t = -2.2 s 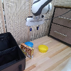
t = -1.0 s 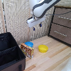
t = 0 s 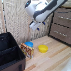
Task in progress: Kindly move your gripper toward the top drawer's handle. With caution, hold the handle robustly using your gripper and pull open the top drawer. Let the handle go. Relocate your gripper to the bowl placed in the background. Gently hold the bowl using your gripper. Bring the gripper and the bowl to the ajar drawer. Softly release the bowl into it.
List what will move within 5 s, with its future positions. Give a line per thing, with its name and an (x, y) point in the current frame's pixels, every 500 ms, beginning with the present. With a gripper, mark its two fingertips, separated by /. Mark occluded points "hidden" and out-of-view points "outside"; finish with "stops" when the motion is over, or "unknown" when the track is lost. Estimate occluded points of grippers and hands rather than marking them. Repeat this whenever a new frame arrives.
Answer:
brown fabric drawer with silver handle: (63, 17) (63, 17) (63, 17) (63, 17) (63, 17) (63, 17) (63, 17) (63, 17) (63, 17) (63, 18) (62, 18)
gripper: (44, 25)/(39, 29) (44, 20)/(40, 26) (46, 17)/(42, 23) (49, 17)/(45, 23) (51, 17)/(48, 23) (53, 16)/(51, 23) (60, 15)/(57, 22) (67, 15)/(63, 22) (69, 16)/(65, 22) (67, 17)/(66, 19) (63, 19)/(63, 20)

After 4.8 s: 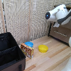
brown fabric drawer with silver handle: (62, 18) (61, 19) (59, 20) (59, 20) stops
gripper: (65, 19)/(64, 20) (60, 20)/(60, 21) (56, 22)/(55, 23) (55, 22)/(54, 24) (51, 22)/(48, 28) (52, 24)/(48, 30) (50, 28)/(46, 33) (46, 31)/(41, 36) (41, 35)/(36, 38) (35, 37)/(31, 40) (33, 39)/(29, 41)

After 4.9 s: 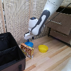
blue plastic bowl: (29, 45) (29, 45) (29, 45) (29, 45) (29, 45) (29, 45) (29, 45) (28, 43) (28, 34) (29, 27) (31, 17)
gripper: (33, 39)/(29, 41) (34, 37)/(29, 39) (35, 38)/(29, 39) (36, 43)/(31, 45) (36, 45)/(31, 47) (35, 45)/(32, 46) (33, 44)/(32, 44) (32, 40)/(31, 40) (32, 32)/(32, 32) (34, 24)/(33, 24) (36, 15)/(36, 15)

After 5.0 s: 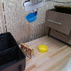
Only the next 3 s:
blue plastic bowl: (31, 17) (36, 9) (41, 1) (48, 0) (55, 4) (58, 8) hidden
gripper: (36, 15)/(36, 15) (39, 6)/(39, 6) outside outside (62, 0)/(61, 0) (64, 7)/(63, 7) (67, 2)/(62, 4)

